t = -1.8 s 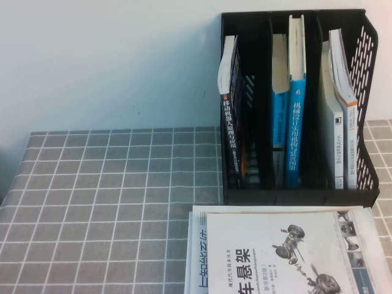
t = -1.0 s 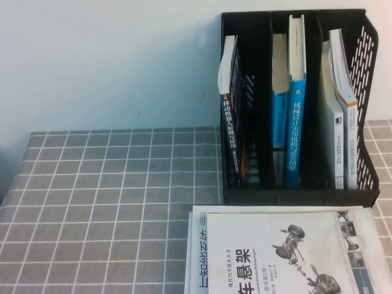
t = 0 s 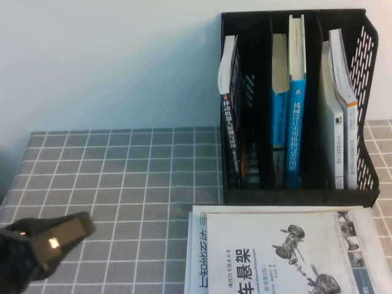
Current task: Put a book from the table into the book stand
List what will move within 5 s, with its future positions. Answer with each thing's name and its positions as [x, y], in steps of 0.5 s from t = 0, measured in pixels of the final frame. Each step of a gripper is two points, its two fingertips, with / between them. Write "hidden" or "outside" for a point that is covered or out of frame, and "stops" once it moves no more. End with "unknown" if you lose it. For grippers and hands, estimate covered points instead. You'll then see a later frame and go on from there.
white book with car suspension cover: [296, 257] [296, 257] [262, 258] [229, 258] [227, 258] [226, 258] [226, 258] [221, 253] [193, 201] [172, 98] [193, 47]
robot's left gripper: [92, 209]/[92, 209] [117, 219]/[117, 219] [113, 211]/[113, 211] [118, 241]/[141, 222] [123, 259]/[141, 234] [137, 263]/[147, 234] [157, 277]/[168, 255] [165, 259]/[167, 255] [150, 182]/[153, 178] [103, 37]/[108, 30] outside
robot's right gripper: outside outside [359, 252]/[359, 252] [318, 256]/[318, 256] [314, 256]/[314, 256] [314, 255]/[314, 255] [314, 254]/[314, 254] [310, 221]/[310, 221] [290, 126]/[290, 126] [291, 113]/[291, 113] outside

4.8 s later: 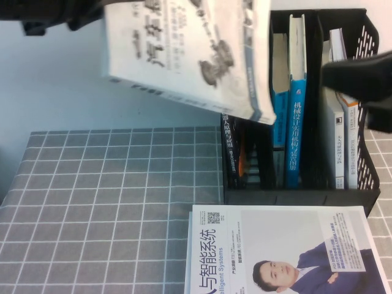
white book with car suspension cover: [189, 42] [198, 54] [208, 67] [221, 83] [246, 102] [252, 103] [242, 104] stops
robot's left gripper: outside outside [173, 11]/[182, 8] [182, 22]/[190, 19] [239, 71]/[257, 69] [223, 43]/[232, 45] [192, 31]/[192, 31] [140, 134]/[140, 134] [127, 175]/[127, 175] [100, 160]/[101, 160] outside
robot's right gripper: [333, 64]/[333, 64] outside outside outside outside outside outside outside outside stops

